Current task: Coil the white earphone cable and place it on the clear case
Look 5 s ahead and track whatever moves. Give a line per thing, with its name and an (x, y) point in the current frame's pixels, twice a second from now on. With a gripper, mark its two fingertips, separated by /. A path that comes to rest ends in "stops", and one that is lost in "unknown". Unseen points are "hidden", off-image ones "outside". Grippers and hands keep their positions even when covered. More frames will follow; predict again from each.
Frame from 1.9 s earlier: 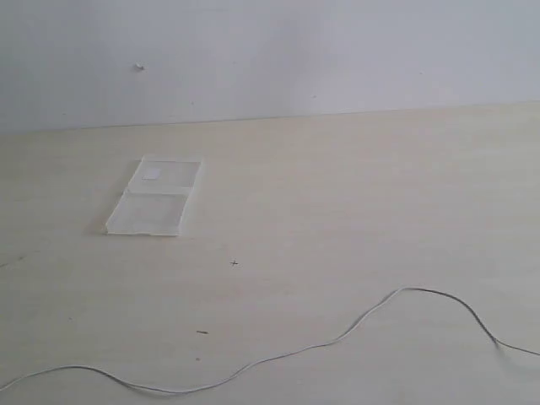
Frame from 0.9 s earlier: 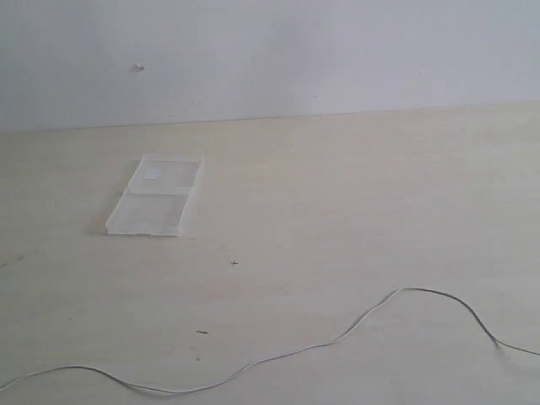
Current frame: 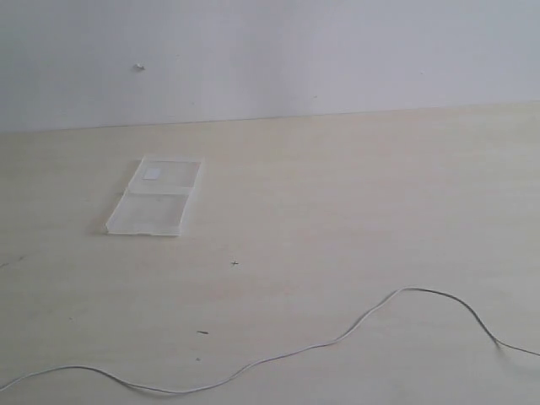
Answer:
white earphone cable: (270, 359) (270, 359) (270, 359) (270, 359) (270, 359) (270, 359) (270, 358) (270, 357) (258, 319) (239, 261) (225, 223)
robot's right gripper: outside (428, 191)/(429, 191) (296, 325)/(296, 325) (263, 358)/(267, 319) (202, 397)/(204, 349) outside/(180, 377) outside/(173, 377) (178, 387)/(178, 385) (159, 311)/(159, 309) (145, 175)/(147, 174) (196, 25)/(198, 23)

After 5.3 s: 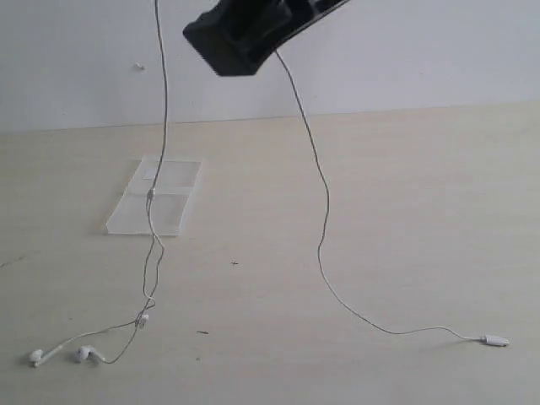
white earphone cable: (221, 218) (263, 191) (332, 184) (294, 170) (280, 171) (247, 175) (251, 174) (255, 173) (238, 175) (246, 173) (255, 171)

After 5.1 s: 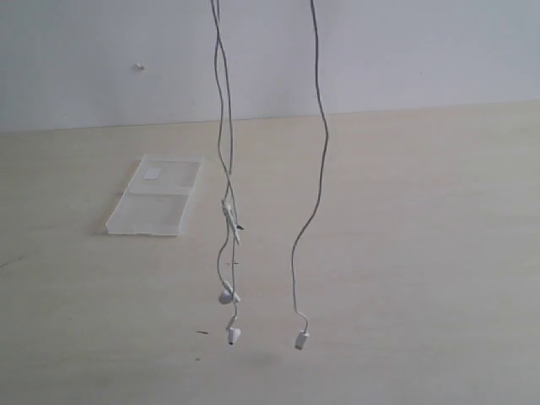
white earphone cable: (256, 170) (253, 169) (273, 165) (268, 168) (252, 170) (198, 177) (216, 164) (223, 177) (181, 181) (191, 187) (201, 192)
robot's left gripper: outside (83, 80)/(121, 100) (191, 70)/(228, 105) (222, 87)/(255, 134) (225, 60)/(260, 105) (227, 62)/(261, 104) (227, 67)/(253, 95) (226, 62)/(259, 101) (256, 73)/(277, 97) (265, 74)/(271, 80) (265, 64)/(294, 100)

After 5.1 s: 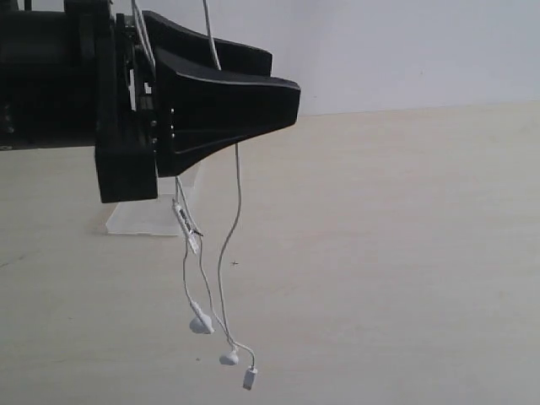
white earphone cable: (204, 194) (201, 172) (201, 176) (199, 172) (184, 170) (165, 162) (147, 154) (149, 157) (142, 146) (139, 138) (139, 135)
robot's left gripper: (266, 65)/(293, 98) (254, 51)/(274, 72) (234, 40)/(256, 60) (240, 51)/(243, 54) (213, 46)/(215, 47) (169, 25)/(170, 26) (155, 19)/(157, 20) (149, 15)/(150, 16) (126, 12)/(140, 19) (123, 15)/(125, 16) outside

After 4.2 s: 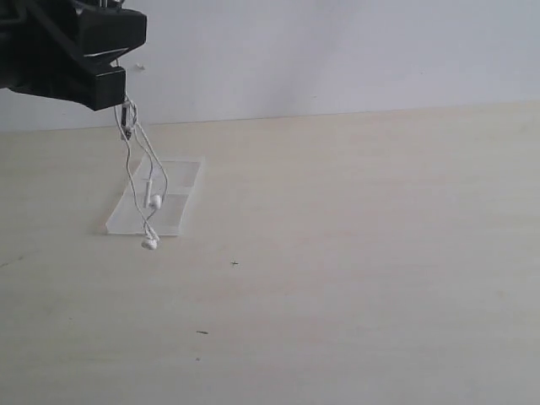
white earphone cable: (138, 140) (139, 137) (139, 134) (132, 132) (104, 132) (99, 122) (97, 132) (99, 133) (100, 134) (101, 136) (110, 138)
robot's left gripper: (115, 9)/(142, 23) (117, 15)/(118, 16) outside outside outside outside outside outside outside stops
robot's right gripper: outside outside outside (288, 157)/(333, 127) (282, 145)/(329, 103) (310, 35)/(360, 8) (333, 110)/(373, 94) (237, 68)/(301, 44) (190, 91)/(252, 56) (128, 90)/(197, 48) (49, 116)/(131, 68)

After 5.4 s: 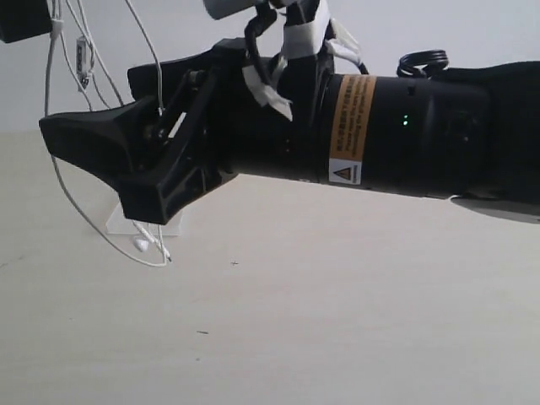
white earphone cable: (108, 138) (103, 140) (128, 135) (127, 131) (126, 127) (125, 123) (111, 131) (98, 139) (96, 140) (113, 144) (105, 143)
robot's right gripper: (48, 132)/(129, 87) (24, 162)/(107, 119) (74, 160)/(151, 127) (95, 162)/(154, 134) (102, 163)/(178, 125) (173, 166)/(245, 129) (157, 115)/(238, 81) (145, 43)/(224, 14) outside outside (79, 45)/(127, 24)

